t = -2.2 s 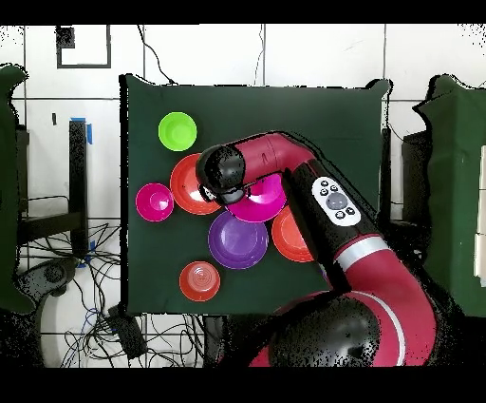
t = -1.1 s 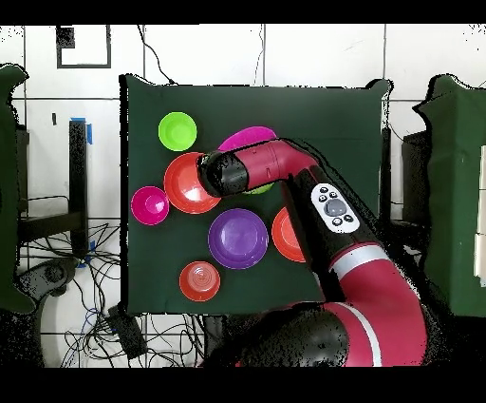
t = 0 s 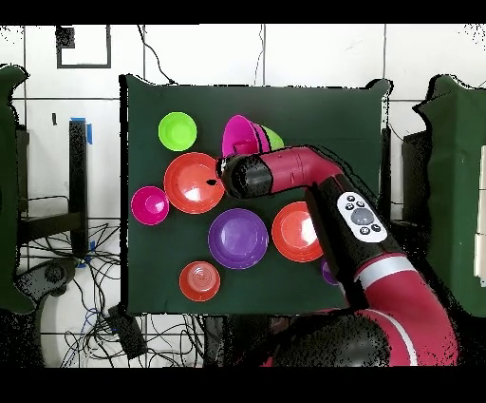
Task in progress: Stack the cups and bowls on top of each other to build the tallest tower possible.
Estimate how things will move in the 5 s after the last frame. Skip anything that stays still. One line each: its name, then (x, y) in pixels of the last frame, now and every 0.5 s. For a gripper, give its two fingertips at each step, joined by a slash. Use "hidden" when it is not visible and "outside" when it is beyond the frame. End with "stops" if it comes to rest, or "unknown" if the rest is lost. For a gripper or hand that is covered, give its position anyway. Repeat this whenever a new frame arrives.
large magenta bowl: (245, 148) (247, 151) (263, 167) (278, 162) (280, 156) (268, 150) (246, 151) stops
large green bowl: (257, 153) (260, 151) (266, 156) (269, 157) (269, 155) hidden hidden hidden hidden hidden hidden
pink cup: (245, 152) (248, 151) (266, 162) (276, 158) (275, 156) (263, 154) (244, 156) (240, 157) (241, 157) (241, 157) hidden
gripper: (228, 163)/(243, 164) (238, 160)/(253, 162) (267, 165)/(280, 167) (274, 156)/(288, 157) (270, 147)/(283, 148) (246, 144)/(260, 144) (219, 144)/(233, 143) (217, 145)/(231, 144) (221, 142)/(235, 141) (223, 146)/(237, 144) (227, 163)/(241, 160)

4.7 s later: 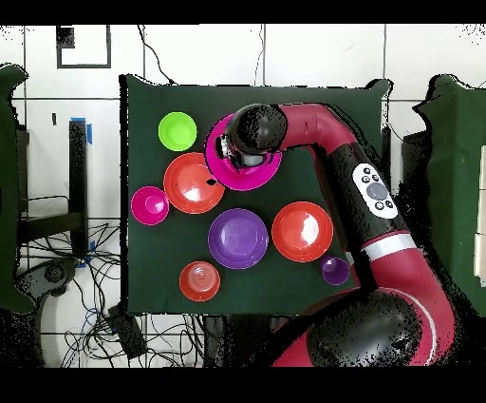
large magenta bowl: (243, 151) (243, 151) (242, 152) (242, 151) (243, 152) (243, 153) (243, 152) (243, 151) (239, 147) (237, 143) (236, 142)
pink cup: (241, 157) hidden hidden hidden hidden hidden hidden hidden hidden (232, 150) (232, 150)
gripper: (224, 152)/(238, 150) (228, 166)/(243, 162) (231, 170)/(246, 166) (234, 174)/(248, 169) (229, 176)/(243, 171) (229, 175)/(243, 169) (229, 173)/(242, 168) (222, 167)/(235, 162) (217, 156)/(231, 152) (218, 149)/(232, 145) (218, 149)/(232, 145)

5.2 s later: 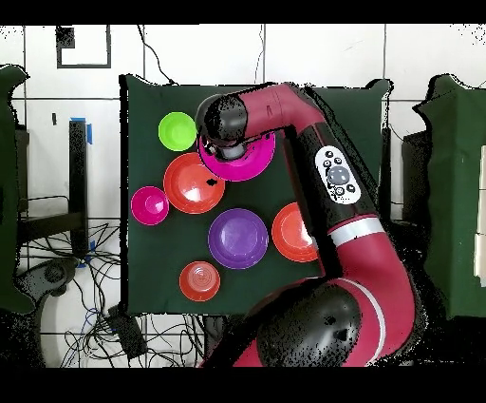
gripper: (219, 149)/(233, 144) (227, 143)/(242, 139) (234, 127)/(250, 124) (235, 113)/(252, 113) (231, 113)/(245, 121) (236, 107)/(249, 116) (233, 103)/(246, 112) (213, 110)/(226, 119) (203, 112)/(216, 121) (204, 122)/(217, 130) (208, 136)/(221, 144)

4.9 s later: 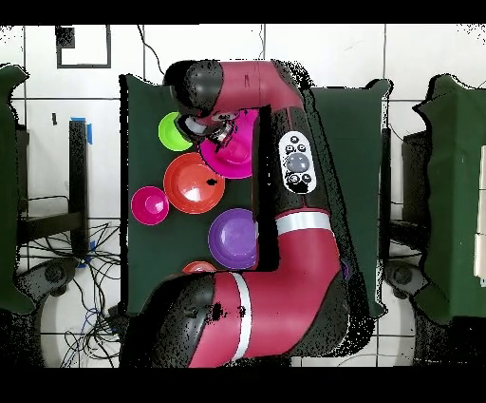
gripper: (206, 133)/(219, 141) (210, 134)/(223, 142) (213, 127)/(226, 135) (214, 123)/(228, 130) (212, 126)/(226, 132) (210, 134)/(225, 140) (229, 145)/(244, 149) (295, 150)/(312, 152) (321, 158)/(339, 161) (307, 181)/(325, 183) (292, 194)/(309, 195)

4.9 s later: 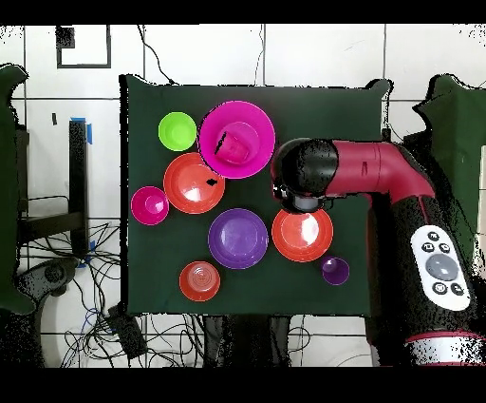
gripper: (293, 194)/(310, 195) (297, 195)/(313, 195) (305, 204)/(322, 205) (305, 216)/(322, 217) (296, 222)/(312, 222) (274, 220)/(289, 220) (261, 218)/(275, 217) (261, 220)/(275, 220) (273, 223)/(287, 222) (286, 226)/(300, 225) (289, 228)/(303, 227)

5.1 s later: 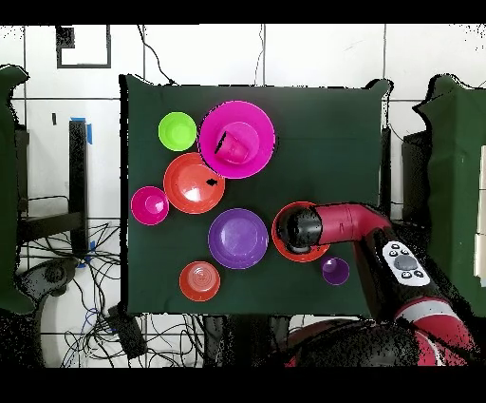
gripper: (286, 230)/(300, 228) (285, 230)/(298, 229) (285, 230)/(298, 229) (283, 228)/(297, 227) (279, 222)/(293, 221) (278, 218)/(291, 218) (280, 215)/(294, 215) (281, 211)/(295, 211) (277, 206)/(291, 206) (272, 201)/(286, 201) (271, 201)/(285, 201)

